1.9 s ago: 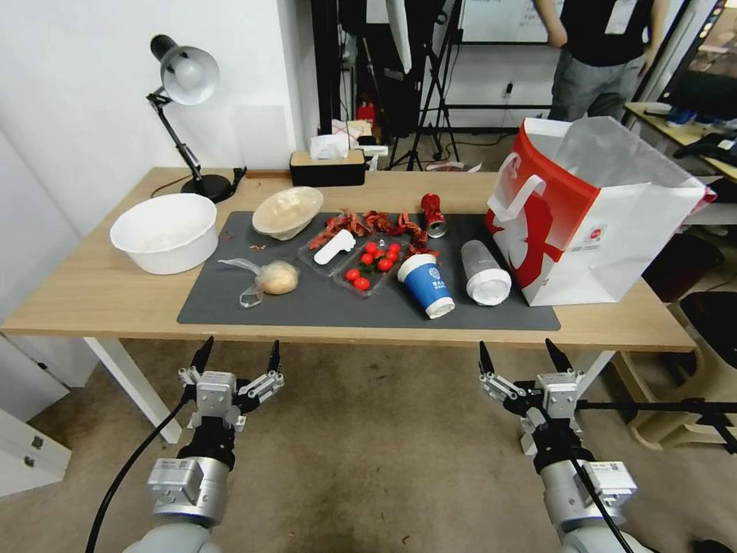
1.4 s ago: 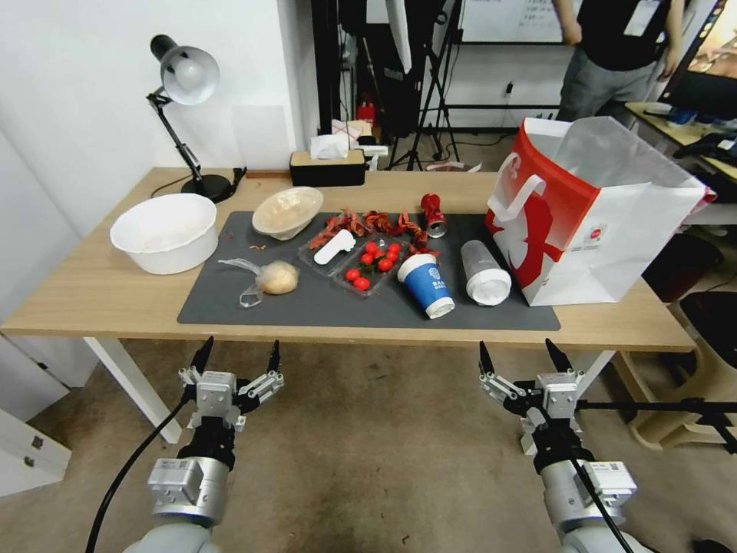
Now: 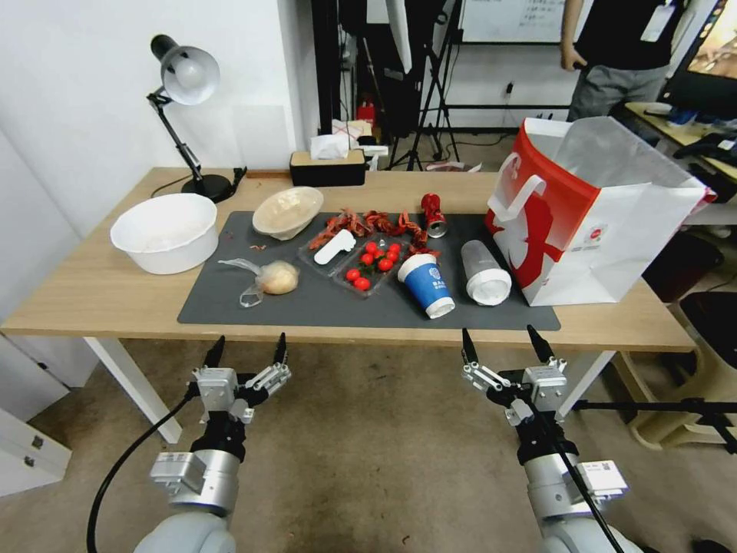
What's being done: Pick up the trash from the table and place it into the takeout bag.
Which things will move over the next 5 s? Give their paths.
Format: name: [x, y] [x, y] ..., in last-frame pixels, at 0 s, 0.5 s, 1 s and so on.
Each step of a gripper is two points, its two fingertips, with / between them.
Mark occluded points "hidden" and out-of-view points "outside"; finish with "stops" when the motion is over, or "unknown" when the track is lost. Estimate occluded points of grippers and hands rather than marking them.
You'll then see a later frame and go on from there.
clear plastic cup with white lid: [484, 273] [484, 273] [484, 273] [484, 273] [484, 273] [484, 273] [487, 271] [484, 249] [493, 189] [593, 115] hidden
robot's right gripper: [529, 325]/[466, 328] [531, 321]/[468, 324] [541, 299]/[479, 304] [539, 268]/[483, 270] [524, 264]/[474, 262] [520, 273]/[473, 267] [508, 283]/[467, 276] [508, 285]/[474, 279] [508, 212]/[470, 217] [633, 113]/[586, 107] [652, 134]/[588, 127]

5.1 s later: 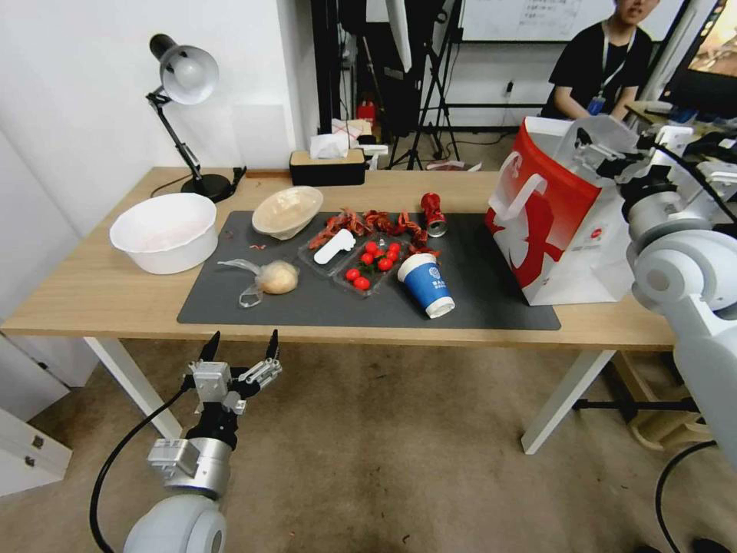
blue paper coffee cup: [426, 285] [426, 285] [426, 285] [426, 285] [426, 285] [426, 285] [426, 285] [427, 285] [430, 284] [434, 274] [504, 194]
robot's right gripper: [648, 129]/[584, 122] [603, 126]/[543, 124] [582, 147]/[522, 150] [573, 243]/[509, 250] [558, 326]/[501, 329] [522, 312]/[473, 313] [487, 273]/[440, 276] [466, 257]/[422, 260] [446, 266]/[405, 268] [440, 267]/[416, 269] [471, 187]/[460, 188]

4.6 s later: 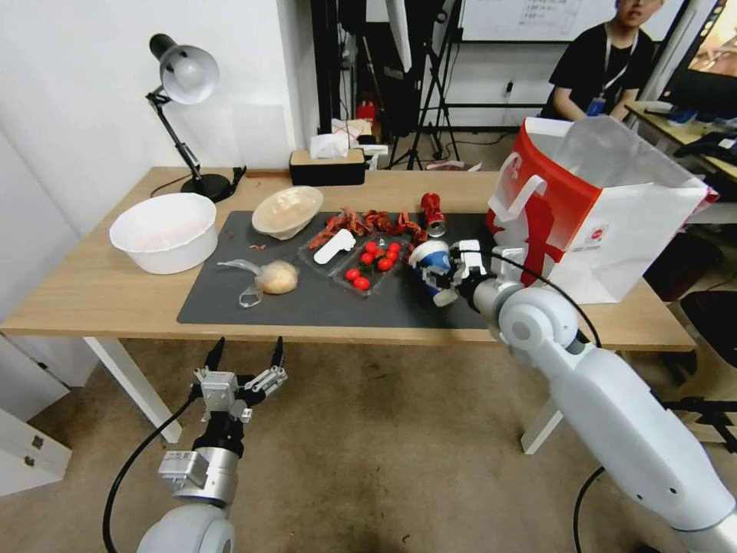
blue paper coffee cup: [435, 272] [522, 175] [608, 78] hidden hidden hidden hidden hidden hidden hidden hidden
robot's right gripper: [440, 263]/[419, 264] [483, 167]/[474, 168] [618, 70]/[617, 70] [642, 116]/[606, 114] [646, 136]/[583, 132] [644, 140]/[580, 136] [633, 117]/[570, 112] [591, 155]/[533, 165] [585, 254]/[531, 267] [590, 336]/[537, 335] [577, 345]/[528, 342]

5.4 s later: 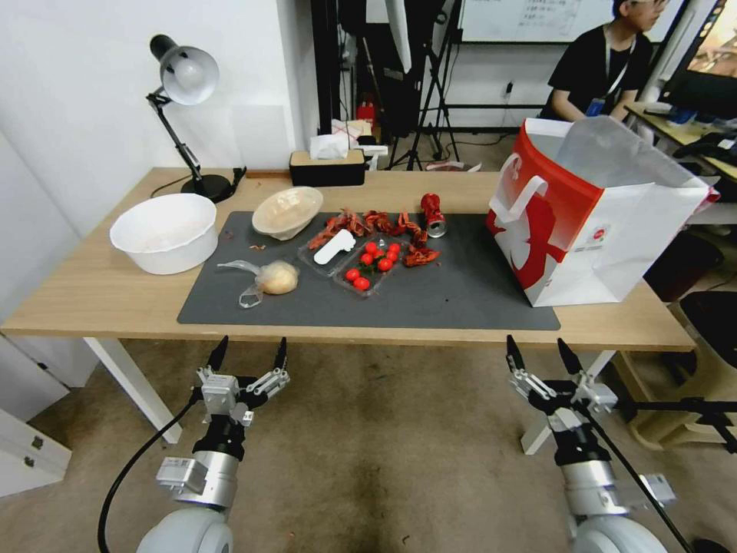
robot's right gripper: [559, 337]/[510, 334] [539, 315]/[490, 312] [528, 289]/[476, 287] [517, 270]/[465, 272] [500, 249]/[451, 251] [492, 236]/[445, 235] [479, 221]/[434, 220] [472, 209]/[428, 208] [468, 212]/[426, 211] [461, 205]/[420, 205] [462, 208]/[423, 208]

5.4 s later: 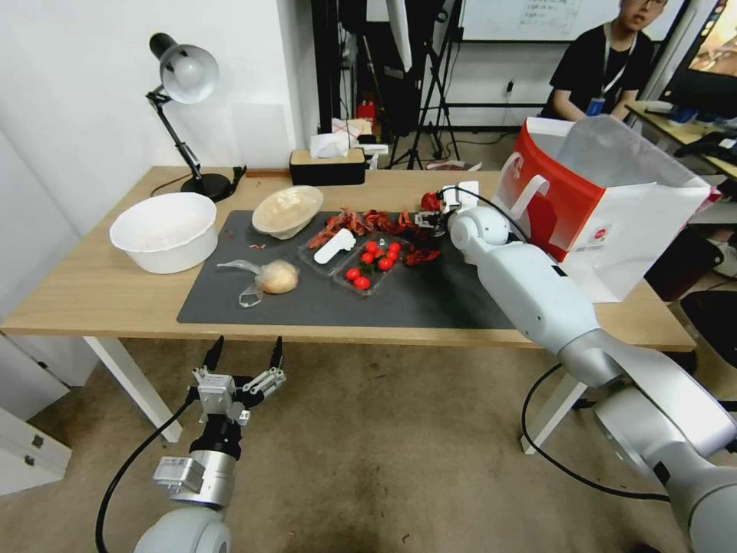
crushed red soda can: [433, 215] [433, 215] [434, 213] [437, 206] [440, 199] [442, 194] [501, 130] [554, 127] [601, 165] hidden hidden
robot's right gripper: [457, 210]/[419, 212] [457, 212]/[419, 214] [449, 219]/[424, 220] [454, 220]/[435, 221] [456, 202]/[436, 204] [454, 203]/[434, 206] [466, 190]/[443, 193] [608, 92]/[575, 89] [660, 109]/[608, 104] [653, 114]/[585, 109] [602, 127]/[540, 125]

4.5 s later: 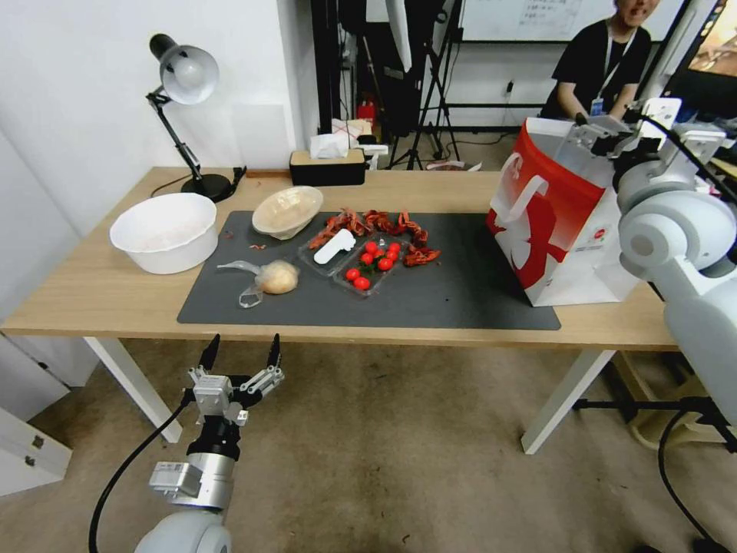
robot's left gripper: [221, 336]/[277, 336] [221, 335]/[278, 335] [226, 335]/[282, 335] [223, 336]/[279, 336] [223, 336]/[279, 336] [228, 335]/[283, 336] [229, 334]/[284, 334] [225, 319]/[279, 318] [221, 257]/[270, 258] [246, 256]/[291, 265] [256, 266]/[298, 278]
robot's right gripper: [653, 114]/[585, 109] [602, 127]/[540, 125] [545, 182]/[493, 193] [556, 282]/[503, 285] [573, 330]/[519, 325] [564, 355]/[512, 349] [563, 358]/[511, 352] [563, 356]/[510, 351] [540, 344]/[489, 343] stops

